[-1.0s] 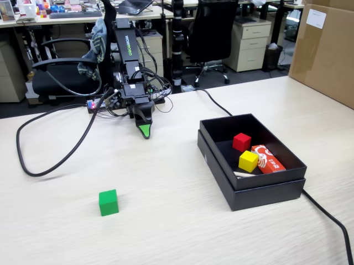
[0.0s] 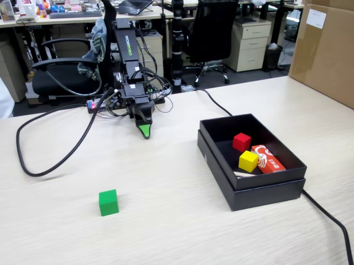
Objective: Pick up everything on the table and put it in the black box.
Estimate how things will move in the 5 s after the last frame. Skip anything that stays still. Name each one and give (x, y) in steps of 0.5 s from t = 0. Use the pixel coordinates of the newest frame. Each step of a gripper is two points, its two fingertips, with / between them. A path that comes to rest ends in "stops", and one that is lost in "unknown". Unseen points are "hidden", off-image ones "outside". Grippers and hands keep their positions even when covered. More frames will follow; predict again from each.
green cube: (108, 203) (108, 203) (108, 203) (108, 203) (108, 203) (108, 203) (108, 203) (108, 203) (108, 203) (108, 200) (108, 192)
black robot gripper: (147, 138)/(150, 124) (147, 138)/(150, 124) (147, 138)/(150, 124) (147, 138)/(150, 124) (145, 137)/(148, 126) (141, 121)/(145, 116) (123, 154)/(123, 156) (104, 188)/(101, 195) (108, 190)/(105, 205) (109, 189)/(108, 207) (109, 188)/(107, 203)

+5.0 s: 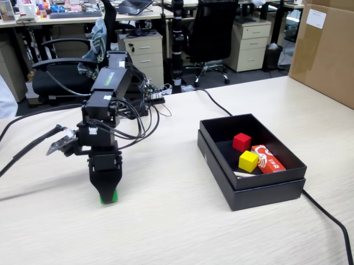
green cube: (108, 192) (150, 130) (228, 110) (225, 138) (224, 147) (226, 151) stops
black robot gripper: (109, 188)/(107, 203) (147, 132)/(154, 139) (223, 116)/(240, 115) (220, 139)/(234, 144) (218, 147)/(231, 153) (220, 144)/(245, 147) (185, 105)/(205, 96) (156, 113)/(166, 101) (149, 122)/(155, 109) (146, 131)/(151, 118) (144, 139)/(148, 124)

